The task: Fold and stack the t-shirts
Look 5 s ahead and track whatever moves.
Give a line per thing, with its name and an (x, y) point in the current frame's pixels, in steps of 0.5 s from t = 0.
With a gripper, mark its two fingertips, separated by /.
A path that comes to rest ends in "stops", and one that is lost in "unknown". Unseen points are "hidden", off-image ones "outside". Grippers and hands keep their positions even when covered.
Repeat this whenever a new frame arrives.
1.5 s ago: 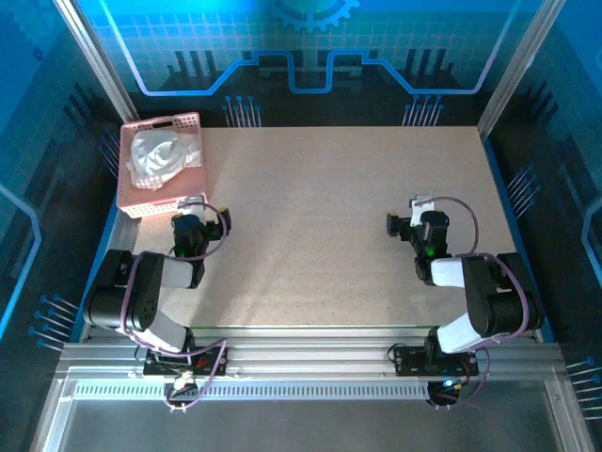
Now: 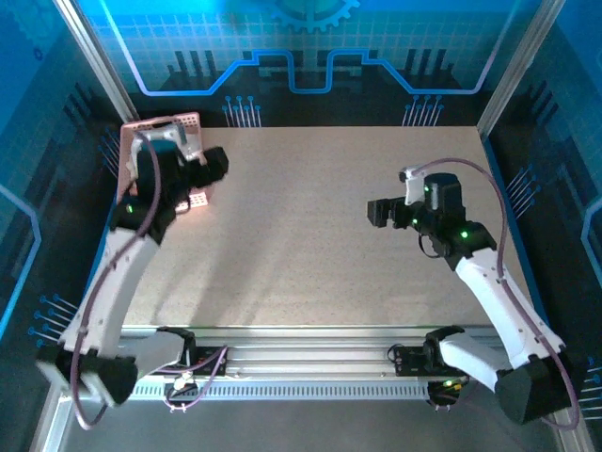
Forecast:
white t-shirt: (162, 157) (162, 157) (162, 157) (164, 158) (166, 153) (233, 148) (301, 143) (292, 186) stops
robot's left gripper: (182, 165)/(218, 154) (155, 173)/(180, 154) (150, 173)/(170, 155) (164, 174)/(166, 171) (162, 135)/(163, 135) (201, 3)/(202, 3) (292, 101)/(293, 100) (255, 184)/(274, 162) (237, 219)/(259, 198) (251, 212)/(268, 193) (271, 203)/(283, 190)
robot's right gripper: (372, 204)/(405, 198) (306, 186)/(334, 181) (289, 195)/(317, 191) (291, 195)/(320, 193) (292, 194)/(322, 191) (323, 173)/(351, 175) (377, 185)/(405, 194) (342, 219)/(370, 223) (314, 228)/(334, 232) (305, 214)/(319, 217) (309, 218)/(316, 218)

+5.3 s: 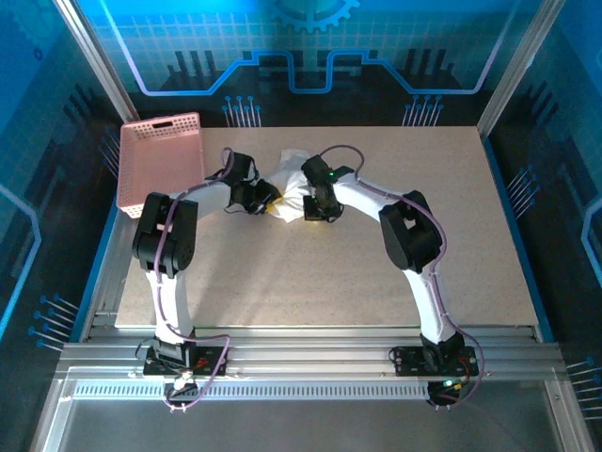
white t-shirt: (294, 186) (290, 159) (293, 138) (340, 210) (361, 239) (363, 240) (364, 237) (341, 190) (329, 161) (342, 168) (350, 185)
robot's left gripper: (275, 204)/(279, 199) (270, 167)/(270, 166) (247, 101)/(248, 101) (238, 164)/(244, 154) (288, 207)/(306, 195) (317, 279)/(333, 275) (336, 277)/(340, 276) (258, 148)/(258, 148) (193, 104)/(193, 104) (219, 92)/(220, 92) (234, 116)/(235, 116)
robot's right gripper: (314, 218)/(315, 218) (330, 175)/(330, 175) (373, 148)/(374, 148) (406, 172)/(407, 172) (402, 183)/(403, 183) (403, 192)/(403, 192) (408, 196)/(408, 196) (451, 156)/(451, 156) (485, 117)/(486, 117) (483, 95)/(483, 95) (476, 105)/(476, 105)

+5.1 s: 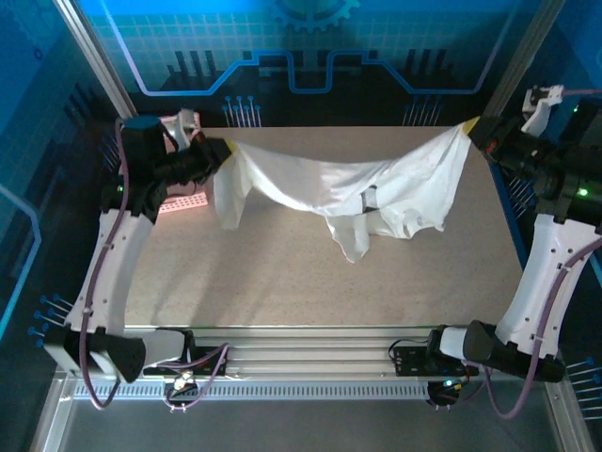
white t-shirt: (352, 190) (340, 217) (334, 230) (334, 231) (334, 231) (334, 231) (334, 231) (330, 207) (325, 179) (327, 142) (331, 100)
robot's left gripper: (234, 148)/(234, 148) (243, 216)/(243, 215) (235, 204)/(252, 191) (243, 258)/(256, 246) (246, 249)/(255, 241) (248, 244)/(252, 242) (247, 235)/(247, 235) (225, 142)/(226, 142) (185, 74)/(185, 74) (218, 14)/(218, 14) (214, 38)/(214, 37)
robot's right gripper: (467, 126)/(467, 127) (427, 174)/(428, 175) (413, 186)/(413, 186) (411, 197)/(412, 198) (411, 200)/(412, 201) (414, 202)/(415, 202) (415, 202)/(415, 202) (446, 149)/(446, 149) (482, 116)/(483, 116) (474, 70)/(475, 70) (446, 39)/(446, 39)

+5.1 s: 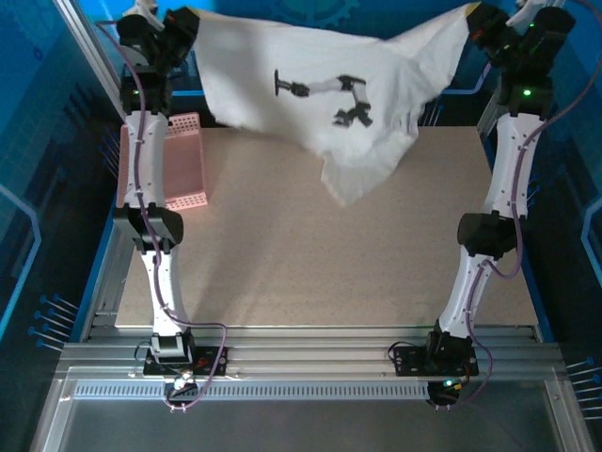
white t-shirt: (332, 89) (333, 78) (323, 203) (320, 232) (318, 252) (319, 236) (320, 221) stops
robot's left gripper: (192, 12)/(193, 11) (186, 29)/(186, 29) (212, 233)/(215, 229) (183, 240)/(201, 212) (246, 212)/(259, 200) (245, 192)/(256, 181) (240, 158)/(257, 139) (203, 157)/(224, 135) (208, 269)/(227, 250) (214, 281)/(229, 266) (208, 282)/(224, 266)
robot's right gripper: (470, 8)/(470, 9) (474, 31)/(475, 31) (421, 247)/(430, 256) (426, 249)/(442, 268) (400, 205)/(413, 216) (396, 202)/(405, 210) (394, 154)/(408, 167) (422, 171)/(445, 187) (400, 295)/(419, 311) (407, 303)/(422, 316) (405, 296)/(418, 308)

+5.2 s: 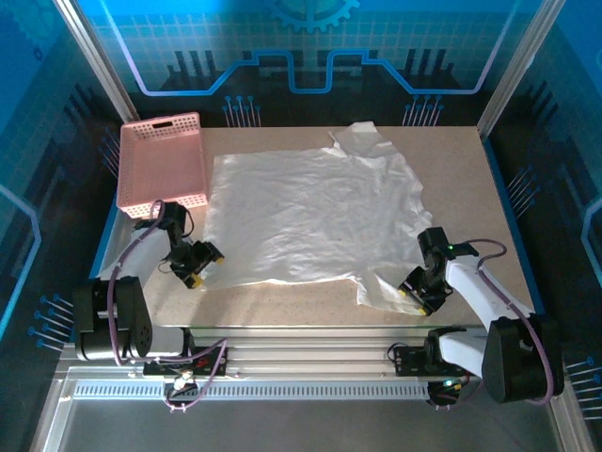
robot's left gripper: (203, 280)/(219, 264) (209, 289)/(221, 278) (207, 272)/(208, 272) (205, 265)/(205, 265) (205, 264)/(205, 264) (205, 264)/(205, 264) (204, 264)/(204, 264) (201, 260)/(201, 260) (201, 257)/(202, 256) stops
robot's right gripper: (406, 295)/(419, 308) (407, 293)/(420, 306) (406, 292)/(420, 305) (396, 298)/(411, 307) (397, 301)/(412, 311) (395, 309)/(409, 317) (402, 308)/(403, 308) (391, 299)/(407, 307) (388, 306)/(402, 322) (394, 308)/(404, 324) (400, 303)/(400, 304)

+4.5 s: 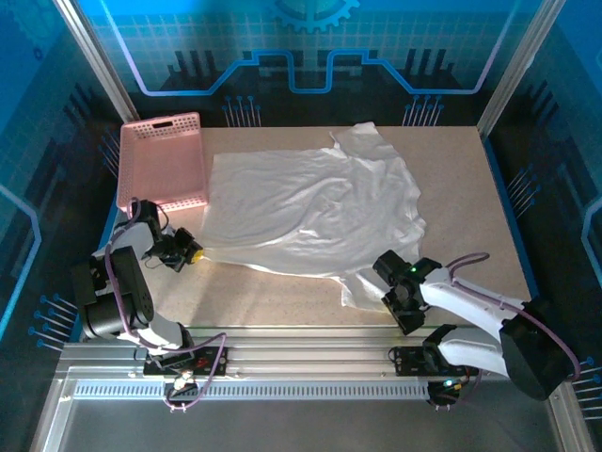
white t-shirt: (316, 215) (316, 214) (314, 209) (313, 200) (312, 193) stops
robot's left gripper: (201, 254)/(201, 254) (200, 252)/(200, 252) (197, 235)/(197, 235) (195, 210)/(195, 210) (201, 207)/(201, 207) (200, 209)/(200, 209) (204, 203)/(204, 203) (215, 194)/(221, 191) (205, 197)/(228, 180) (207, 235)/(226, 220) (208, 233)/(215, 227)
robot's right gripper: (394, 309)/(404, 326) (399, 304)/(399, 304) (399, 277)/(399, 278) (407, 243)/(408, 243) (409, 214)/(410, 215) (412, 189)/(412, 189) (404, 178)/(404, 178) (391, 166)/(391, 166) (391, 180)/(415, 182) (395, 227)/(416, 234) (401, 230)/(407, 233)

